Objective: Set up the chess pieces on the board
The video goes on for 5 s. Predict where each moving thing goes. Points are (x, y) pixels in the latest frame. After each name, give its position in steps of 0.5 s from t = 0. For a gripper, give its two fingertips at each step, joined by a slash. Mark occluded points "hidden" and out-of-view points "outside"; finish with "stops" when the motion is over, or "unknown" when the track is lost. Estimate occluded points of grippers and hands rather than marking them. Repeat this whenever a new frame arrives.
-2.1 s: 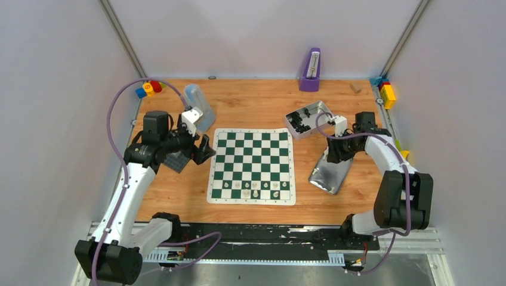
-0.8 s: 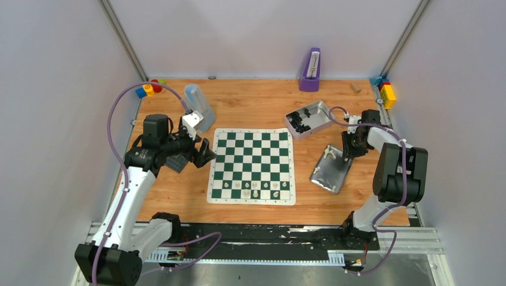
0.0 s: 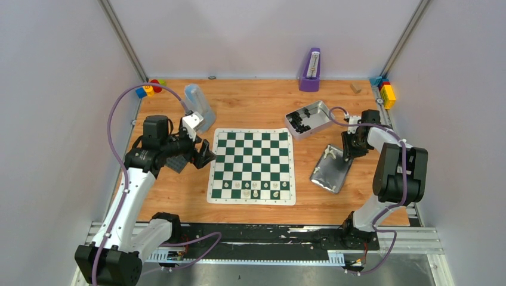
white chess piece: (345, 160) hidden hidden hidden hidden hidden hidden (339, 155) (338, 151) (334, 147) (291, 141)
robot's right gripper: (344, 157)/(350, 157) (345, 157)/(347, 157) (341, 161)/(342, 161) (338, 158)/(343, 158) (336, 156)/(341, 157) (341, 153)/(346, 153) (340, 154)/(344, 155) (338, 152)/(342, 153) (340, 151)/(341, 152) (338, 147)/(339, 147) (296, 139)/(297, 139)

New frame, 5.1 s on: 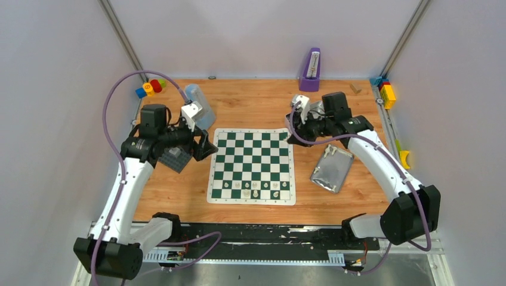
white chess piece: (285, 140) (256, 144) (251, 137) (249, 135) (247, 132) (247, 131) (247, 133) stops
robot's left gripper: (204, 134)/(217, 148) (224, 129)/(234, 135) (241, 136)/(248, 136) (245, 136)/(250, 133) stops
robot's right gripper: (288, 141)/(289, 140) (259, 144)/(259, 143) (252, 138)/(252, 136) (251, 136)/(251, 135) (251, 136)/(251, 134) (250, 136)/(251, 135) (251, 135)/(251, 134) (251, 136)/(253, 132) (260, 134)/(262, 128) (256, 143)/(258, 135) (249, 140)/(251, 132)

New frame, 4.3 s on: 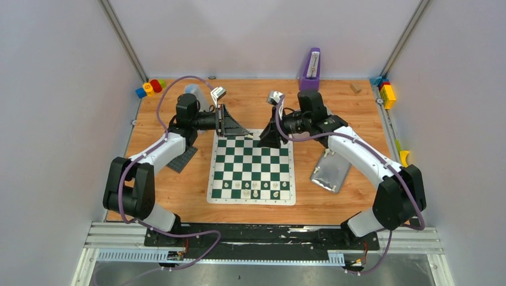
white chess piece: (250, 136) (250, 135) (250, 134) (250, 134) (249, 135) (250, 138) (255, 147) hidden hidden hidden hidden
robot's left gripper: (248, 133)/(248, 132) (248, 134)/(248, 133) (248, 134)/(248, 133) (248, 133)/(248, 132) (248, 133)/(248, 132) (248, 135)/(248, 134) (243, 135)/(246, 132) (203, 123)/(215, 124) (162, 123)/(185, 128) stops
robot's right gripper: (257, 144)/(259, 137) (250, 141)/(252, 133) (250, 137)/(252, 131) (250, 137)/(251, 132) (251, 139)/(252, 135) (252, 140)/(253, 138) (257, 146)/(257, 144) (254, 167)/(254, 166) (248, 181)/(247, 180) (271, 190)/(271, 188) (265, 179)/(264, 177)

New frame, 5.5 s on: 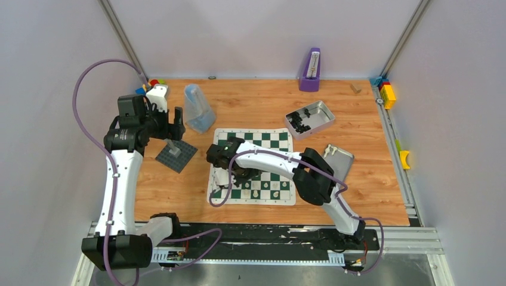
robot's left gripper: (161, 125)/(184, 129) (162, 124)/(185, 128) (163, 125)/(185, 129) (167, 123)/(189, 128) (197, 123)/(213, 133) (242, 140)/(250, 156) (261, 153)/(265, 167) (262, 161)/(264, 169) (262, 165)/(263, 170) stops
robot's right gripper: (262, 172)/(261, 170) (268, 167)/(267, 166) (267, 166)/(265, 162) (264, 165)/(262, 159) (286, 148)/(288, 142) (312, 135)/(318, 130) (325, 135)/(335, 130) (323, 136)/(331, 131) stops

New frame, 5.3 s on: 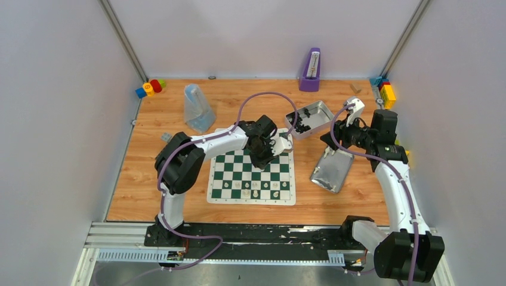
robot's left gripper: (263, 168)/(264, 169) (252, 169)/(252, 169) (229, 190)/(229, 191) (228, 192)/(228, 192) (227, 192)/(227, 192) (227, 193)/(227, 195) (227, 180)/(228, 193) (228, 167)/(231, 185) stops
robot's right gripper: (321, 137)/(327, 133) (321, 137)/(327, 133) (321, 137)/(327, 133) (320, 139)/(326, 134) (320, 139)/(326, 135) (320, 139)/(326, 135) (321, 147)/(328, 143) (328, 173)/(334, 170) (329, 185)/(335, 182) (330, 188)/(336, 186) (331, 188)/(335, 187)

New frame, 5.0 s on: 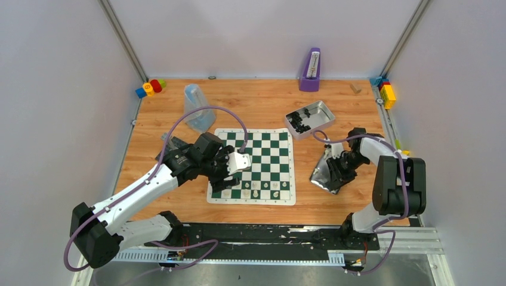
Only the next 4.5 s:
white chess piece: (332, 189) (332, 189) (330, 184) hidden hidden hidden hidden (267, 171) stops
robot's left gripper: (227, 166)/(231, 186) (227, 166)/(231, 186) (227, 166)/(231, 186) (224, 157)/(230, 176) (214, 140)/(224, 154) (212, 140)/(223, 153) (212, 140)/(223, 153) (212, 140)/(223, 153) (213, 140)/(223, 153) (241, 144)/(248, 159)
robot's right gripper: (331, 188)/(335, 187) (331, 188)/(334, 187) (331, 181)/(333, 181) (309, 158)/(310, 157) (273, 147)/(274, 146) (264, 156)/(265, 154) (267, 167)/(267, 165) (266, 169)/(267, 166) (267, 163)/(270, 155) (302, 128)/(308, 123)

